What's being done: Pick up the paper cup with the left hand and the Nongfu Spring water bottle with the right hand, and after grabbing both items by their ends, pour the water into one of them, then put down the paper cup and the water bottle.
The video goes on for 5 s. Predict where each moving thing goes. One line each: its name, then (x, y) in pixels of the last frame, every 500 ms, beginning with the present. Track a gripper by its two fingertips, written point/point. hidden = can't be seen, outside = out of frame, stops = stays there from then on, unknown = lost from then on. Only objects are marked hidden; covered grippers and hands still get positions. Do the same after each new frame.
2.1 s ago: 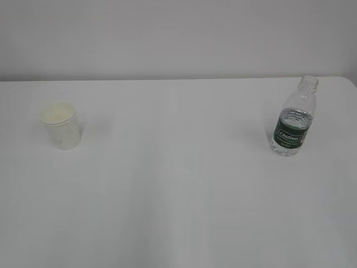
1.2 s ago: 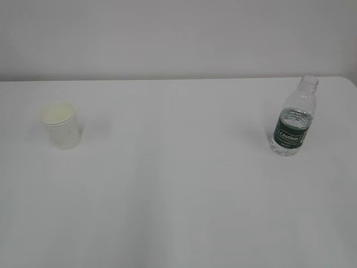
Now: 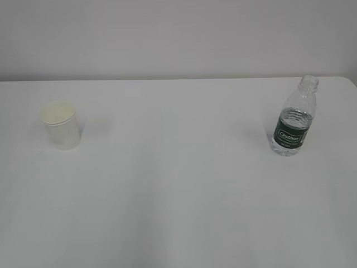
robot's left gripper: outside outside outside outside outside outside outside/(1, 45) (5, 67)/(33, 68) (2, 92)/(31, 93) (23, 111)/(48, 113) (29, 115)/(53, 117)
robot's right gripper: outside outside outside outside outside outside outside outside (337, 115)/outside (319, 139)/(345, 134) (302, 145)/(326, 141)

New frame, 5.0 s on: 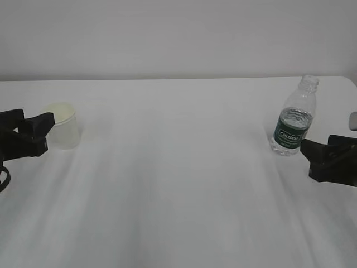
robot's left gripper: (29, 115)/(53, 117) (50, 137)/(71, 143) (56, 142)/(77, 149) (58, 147)/(78, 154) (61, 159)/(80, 165) stops
robot's right gripper: (302, 145)/(326, 141) (302, 143)/(326, 140) (306, 146)/(338, 143) (295, 159)/(324, 157) (289, 148)/(318, 146) (279, 140)/(306, 139) (275, 129)/(301, 128) (272, 125)/(297, 124) (272, 124)/(296, 123) (275, 124)/(293, 123) (275, 128)/(293, 126)

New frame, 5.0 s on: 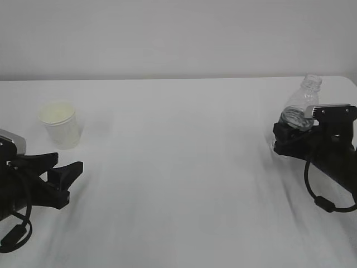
white paper cup: (61, 126) (61, 126) (61, 126) (61, 126) (61, 126) (61, 126) (62, 126) (64, 124) (70, 119) stops
clear water bottle with green label: (297, 118) (310, 115) (327, 123) (338, 131) (340, 131) (340, 131) (340, 131) (340, 130) (341, 130) (344, 130) (344, 130)
robot's left gripper: (61, 158)/(80, 165) (61, 158)/(81, 165) (61, 158)/(80, 165) (61, 158)/(80, 165) (39, 154)/(68, 159) (38, 144)/(69, 146) (55, 142)/(83, 144) (62, 138)/(89, 139) (62, 129)/(89, 129) (62, 123)/(89, 123) (70, 119)/(95, 120)
robot's right gripper: (276, 128)/(294, 126) (287, 125)/(307, 123) (301, 136)/(323, 131) (311, 140)/(334, 135) (312, 142)/(336, 137) (312, 142)/(336, 137) (312, 142)/(336, 137) (312, 142)/(336, 137) (313, 142)/(337, 136) (316, 141)/(340, 136) (316, 141)/(340, 136)

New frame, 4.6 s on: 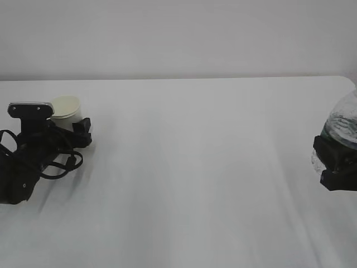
white paper cup: (68, 117) (70, 117) (72, 116) (74, 114) (76, 111) (97, 108) (114, 110) (145, 130) (179, 153) (205, 168) (222, 170)
clear water bottle with green label: (344, 130) (344, 130) (345, 130) (345, 130) (345, 130) (345, 130) (345, 130) (348, 126) (351, 122) (353, 123) (355, 131)
robot's left gripper: (64, 122)/(91, 122) (70, 118)/(95, 118) (74, 118)/(91, 118) (80, 116)/(98, 117) (80, 112)/(98, 114) (108, 105)/(124, 114) (130, 108)/(142, 119) (165, 124)/(175, 138) (203, 155)/(213, 176) (219, 168)/(230, 191) (226, 175)/(238, 198)
robot's right gripper: (316, 141)/(340, 136) (316, 141)/(340, 136) (317, 141)/(341, 135) (317, 141)/(341, 135) (317, 141)/(342, 135) (317, 141)/(342, 135) (318, 141)/(342, 135) (317, 141)/(342, 135) (317, 141)/(342, 135) (327, 132)/(353, 125) (330, 145)/(355, 137)

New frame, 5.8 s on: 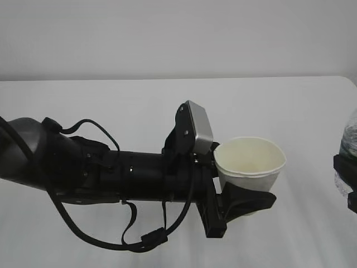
white paper cup: (249, 174) (263, 192) (268, 198) (270, 200) (270, 202) (271, 200) (272, 194) stops
clear water bottle with green label: (356, 143) (356, 141) (356, 144) (356, 148) (356, 151) (356, 152) (356, 148) (356, 139) (356, 136) (356, 134) (356, 126)
robot's left gripper: (261, 172)/(274, 198) (278, 195)/(292, 225) (278, 196)/(293, 225) (279, 199)/(294, 228) (281, 202)/(295, 232) (283, 196)/(298, 225) stops
robot's right gripper: (335, 160)/outside (334, 155)/outside (334, 161)/outside (335, 161)/(355, 140) (336, 162)/(354, 138) (336, 161)/(352, 134) (337, 153)/(353, 126) (339, 142)/(353, 114) (340, 140)/(352, 111) (340, 136)/(351, 107) (342, 116)/(353, 86)

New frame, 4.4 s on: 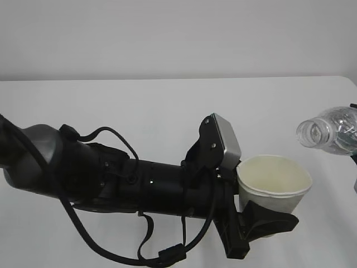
white paper cup: (272, 194) (273, 194) (273, 194) (275, 195) (276, 197) (278, 200) (279, 201) (279, 201) (279, 201) (278, 197) (278, 195)
clear water bottle with green label: (356, 135) (356, 127) (356, 119) (356, 114) (356, 114) (356, 113) stops
robot's left gripper: (282, 193)/(297, 222) (282, 193)/(298, 222) (283, 193)/(298, 222) (284, 193)/(299, 222) (287, 199)/(302, 228) (290, 200)/(305, 230) (290, 200)/(305, 230) (290, 200)/(305, 230) (290, 200)/(305, 230) (289, 196)/(305, 224) (289, 195)/(305, 224)
robot's right gripper: (340, 136)/(351, 107) (342, 117)/(353, 87) (343, 116)/(352, 85) (343, 116)/(351, 86) (343, 114)/(351, 84) (343, 114)/(350, 84) (342, 110)/(350, 80) stops

